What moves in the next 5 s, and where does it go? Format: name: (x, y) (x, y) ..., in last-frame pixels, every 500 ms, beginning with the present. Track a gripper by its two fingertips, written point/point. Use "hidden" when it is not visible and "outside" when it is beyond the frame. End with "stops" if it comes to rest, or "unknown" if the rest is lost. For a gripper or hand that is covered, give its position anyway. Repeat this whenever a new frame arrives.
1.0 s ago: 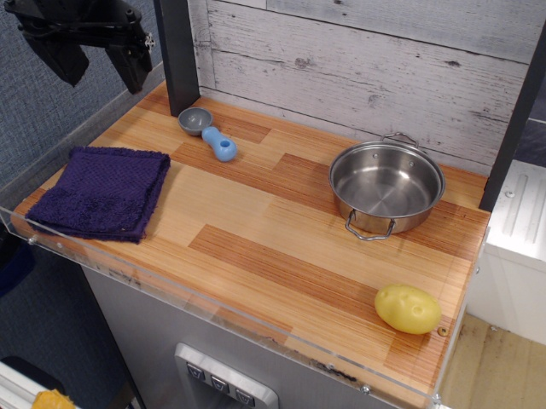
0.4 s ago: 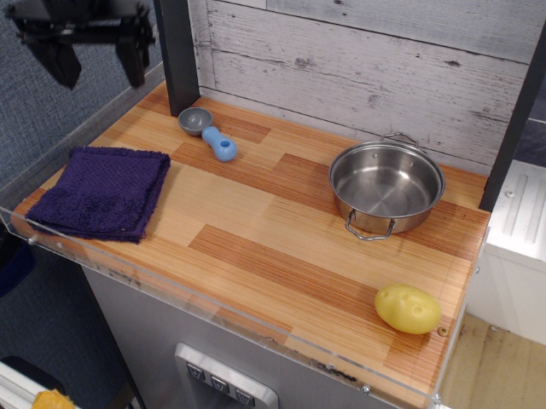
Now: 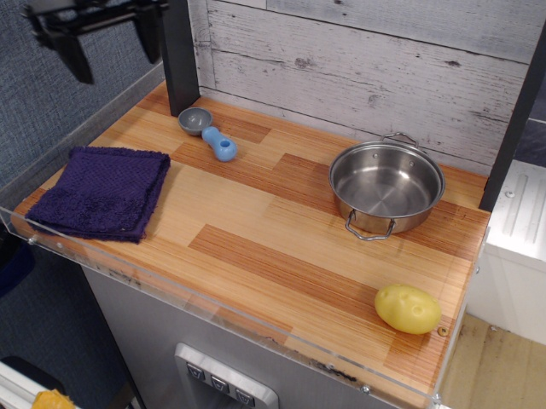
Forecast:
grey scoop with light blue handle: (207, 133) (207, 133) (207, 133) (208, 133) (212, 132) (216, 131) (209, 116) (187, 87) (123, 77) (87, 112) (67, 148)
black robot gripper: (90, 83)/(154, 62) (157, 122)/(212, 96) (195, 135)/(245, 111) (205, 139)/(250, 116) (211, 147)/(247, 130) (216, 156)/(245, 143) (209, 144)/(237, 130) (187, 115)/(217, 100) (122, 111)/(156, 95) (85, 148)/(120, 132) (63, 183)/(98, 168)

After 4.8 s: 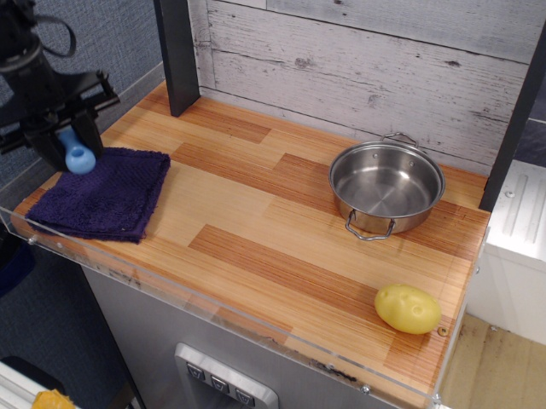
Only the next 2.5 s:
grey scoop with light blue handle: (66, 134) (68, 169) (75, 176) (73, 176) stops
black robot gripper: (62, 170)/(98, 155) (63, 202)/(98, 187) (67, 213)/(107, 197) (63, 182)/(111, 160) (59, 150)/(116, 123) (56, 125)/(119, 93)

